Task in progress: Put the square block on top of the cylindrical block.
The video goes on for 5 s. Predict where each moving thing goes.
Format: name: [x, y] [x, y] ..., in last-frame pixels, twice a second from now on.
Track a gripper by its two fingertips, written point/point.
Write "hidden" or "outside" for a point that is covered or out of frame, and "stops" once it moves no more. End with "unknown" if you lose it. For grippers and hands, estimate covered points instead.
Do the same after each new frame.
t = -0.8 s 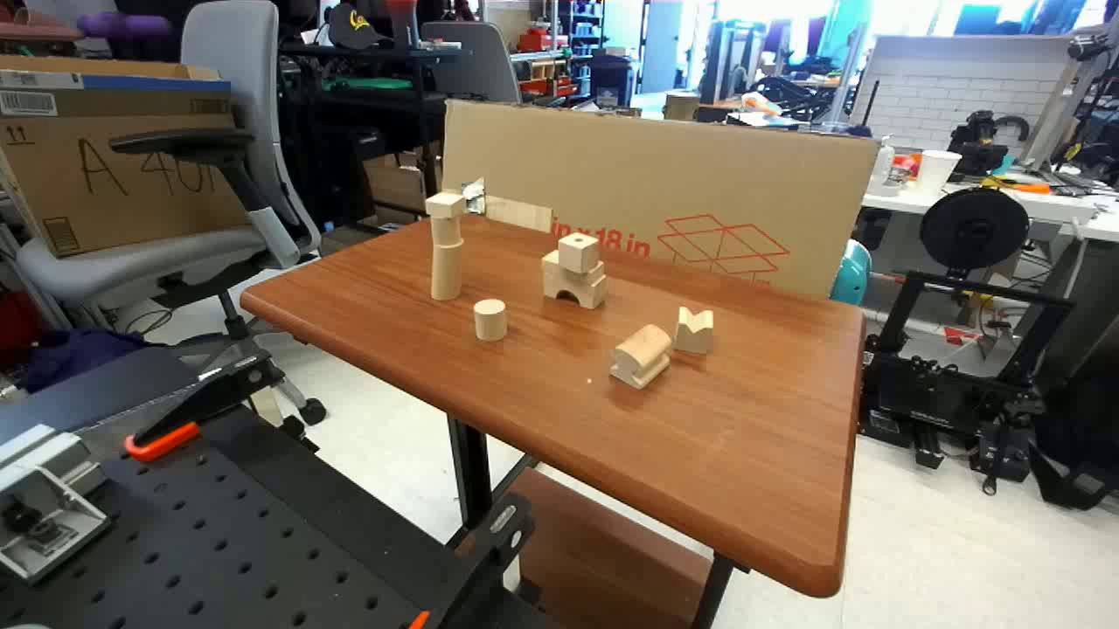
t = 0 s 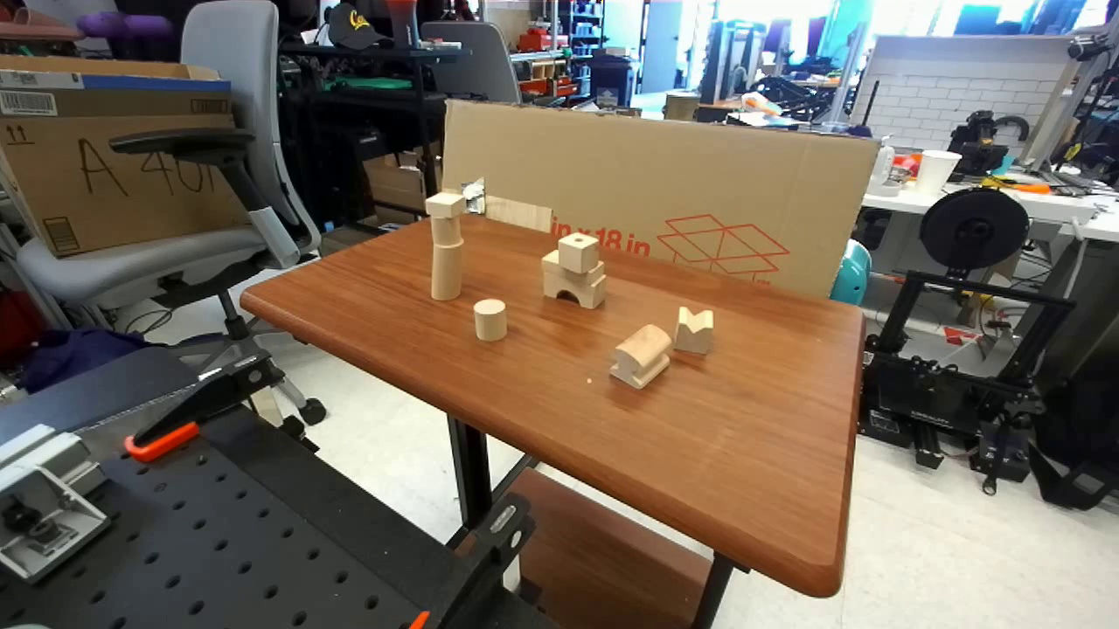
wooden cube block with hole: [577, 253] [577, 253] [577, 253] [577, 253] [577, 253] [577, 253] [577, 253] [577, 253] [551, 248] [524, 241] [500, 238]
gripper: outside [381, 23]/[269, 37] [567, 124]/[475, 116] [623, 174]/[537, 161] [626, 216]/[549, 200] [613, 219]/[545, 205] [611, 249]/[547, 233] [606, 263]/[565, 252] [594, 258]/[570, 252] [579, 225]/[552, 220] [516, 244]/[489, 240]

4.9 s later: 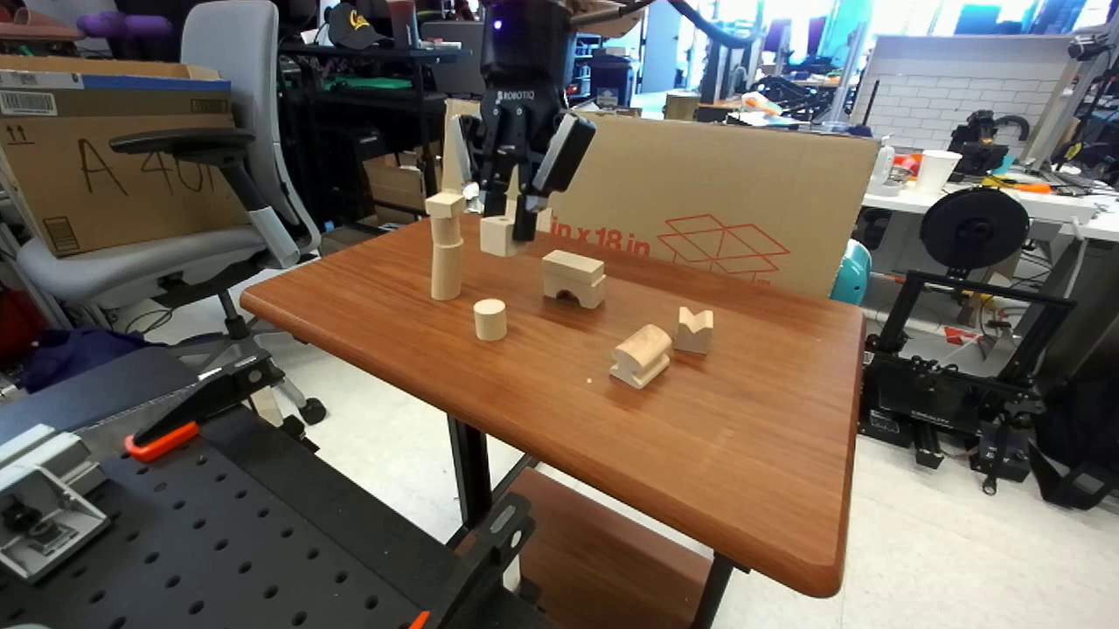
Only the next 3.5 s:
wooden cube block with hole: [500, 236] [497, 251] [493, 266] [490, 273] [488, 281] [487, 288] stops
gripper: [523, 240]/[496, 236] [507, 260]/[480, 255] [515, 268]/[487, 264] [511, 276]/[483, 272] [508, 285]/[480, 280] [507, 291]/[480, 286] [518, 295]/[470, 288] [535, 262]/[461, 254]

